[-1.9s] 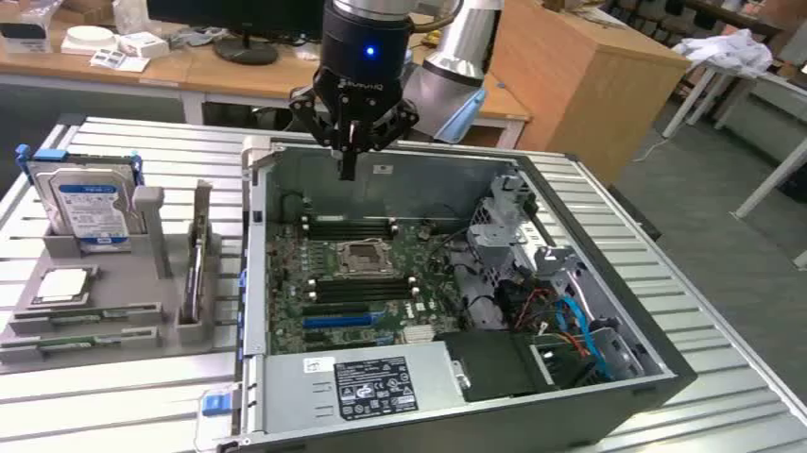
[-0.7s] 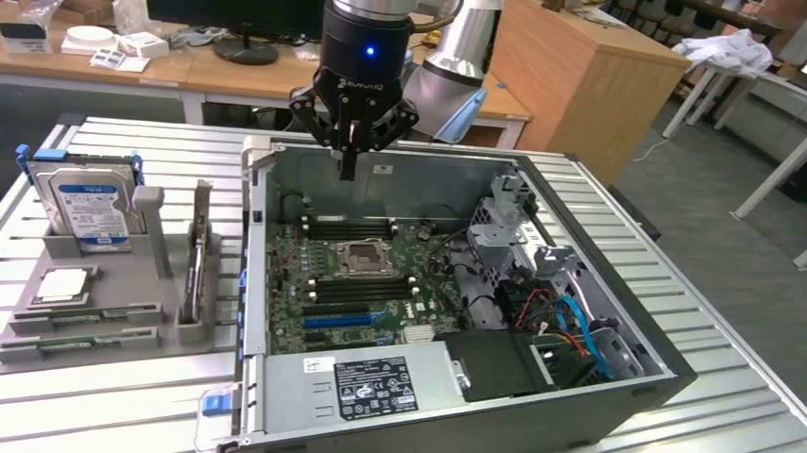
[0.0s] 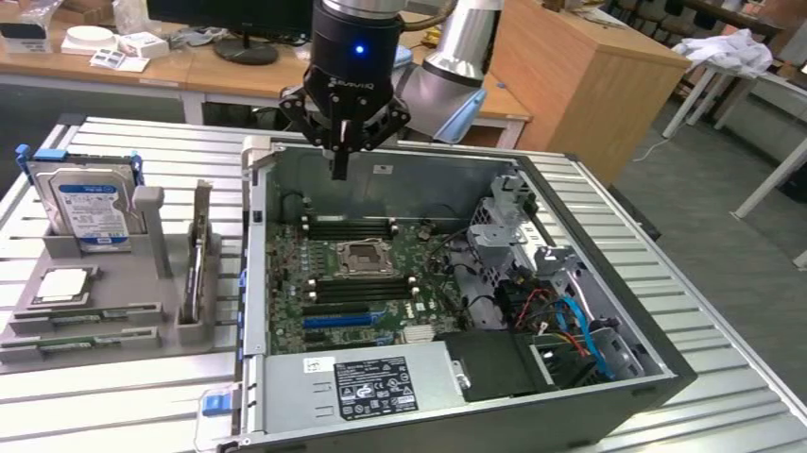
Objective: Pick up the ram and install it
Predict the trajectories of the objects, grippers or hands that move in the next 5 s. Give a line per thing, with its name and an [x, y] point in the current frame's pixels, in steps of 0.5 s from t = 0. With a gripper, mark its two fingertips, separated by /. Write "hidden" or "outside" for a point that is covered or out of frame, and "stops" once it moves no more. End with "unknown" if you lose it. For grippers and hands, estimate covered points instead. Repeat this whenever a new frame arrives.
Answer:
black Robotiq gripper: [335, 179]/[343, 179] [326, 178]/[333, 178] [316, 177]/[322, 177] [305, 177]/[312, 177] [293, 176]/[301, 176] [278, 176]/[286, 176] [262, 175]/[270, 175] [246, 174]/[253, 174] [230, 174]/[237, 174] [212, 173]/[220, 173] [193, 173]/[201, 173]

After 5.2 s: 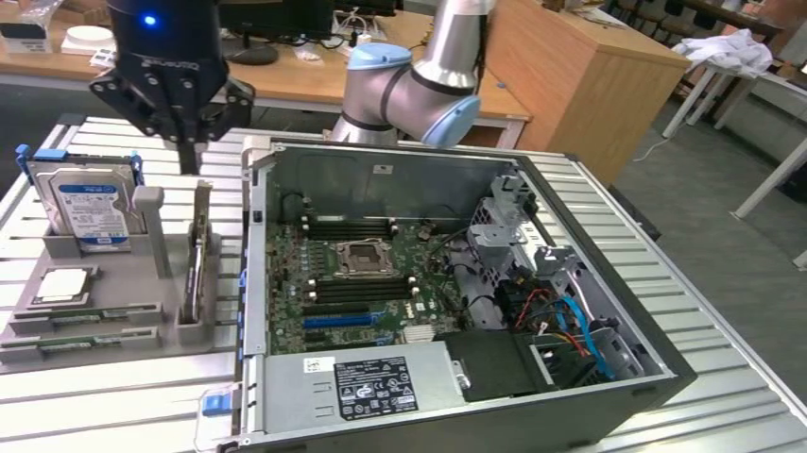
black Robotiq gripper: [185, 172]/[194, 172] [167, 172]/[176, 172] [149, 171]/[158, 171] [130, 170]/[139, 170] [114, 170]/[122, 170] [97, 169]/[106, 169] [81, 169]/[90, 169] [68, 169]/[77, 169] [66, 169]/[75, 169] stops

